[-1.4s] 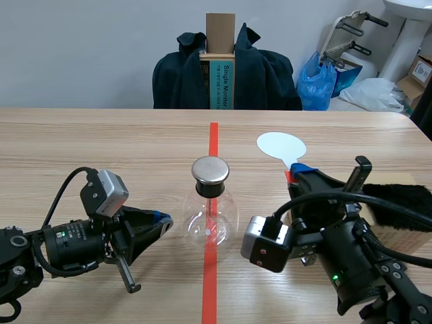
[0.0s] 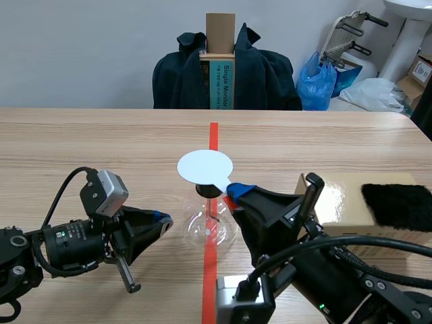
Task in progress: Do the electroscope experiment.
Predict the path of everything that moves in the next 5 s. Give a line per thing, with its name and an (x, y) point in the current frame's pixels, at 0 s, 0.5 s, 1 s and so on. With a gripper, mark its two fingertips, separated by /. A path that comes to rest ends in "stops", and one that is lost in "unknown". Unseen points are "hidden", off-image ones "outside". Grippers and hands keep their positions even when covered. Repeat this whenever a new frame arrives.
white round paddle with red-taped handle: (209, 173) (246, 157) (274, 145) (255, 149) (220, 162) (217, 164) (247, 152) (290, 139) (322, 155) (335, 189) (340, 206)
robot's left gripper: (170, 221)/(170, 221) (170, 221)/(170, 221) (170, 221)/(170, 221) (170, 220)/(170, 220) (170, 220)/(170, 220) (170, 220)/(170, 220) (170, 218)/(170, 218) (170, 216)/(170, 216) (146, 226)/(158, 254) (98, 227)/(126, 300) (86, 220)/(117, 293)
robot's right gripper: (231, 191)/(231, 190) (253, 180)/(253, 179) (295, 162)/(295, 161) (271, 167)/(272, 166) (239, 183)/(240, 182) (234, 186)/(235, 185) (270, 169)/(270, 169) (309, 164)/(310, 163) (346, 167)/(347, 166) (349, 224)/(350, 223) (360, 225)/(361, 223)

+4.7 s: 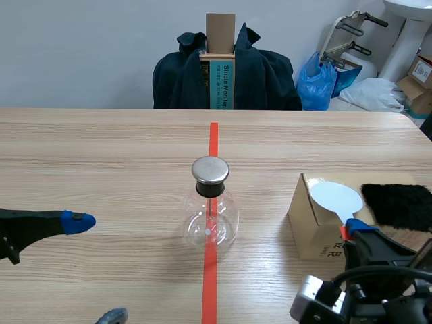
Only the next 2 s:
white round paddle with red-taped handle: (337, 203) (342, 208) (346, 212) stops
robot's left gripper: (91, 226)/(120, 303) (86, 219)/(117, 291) stops
robot's right gripper: (352, 225)/(352, 224) (360, 235)/(377, 213) (360, 253)/(400, 208) outside/(412, 279) (368, 158)/outside

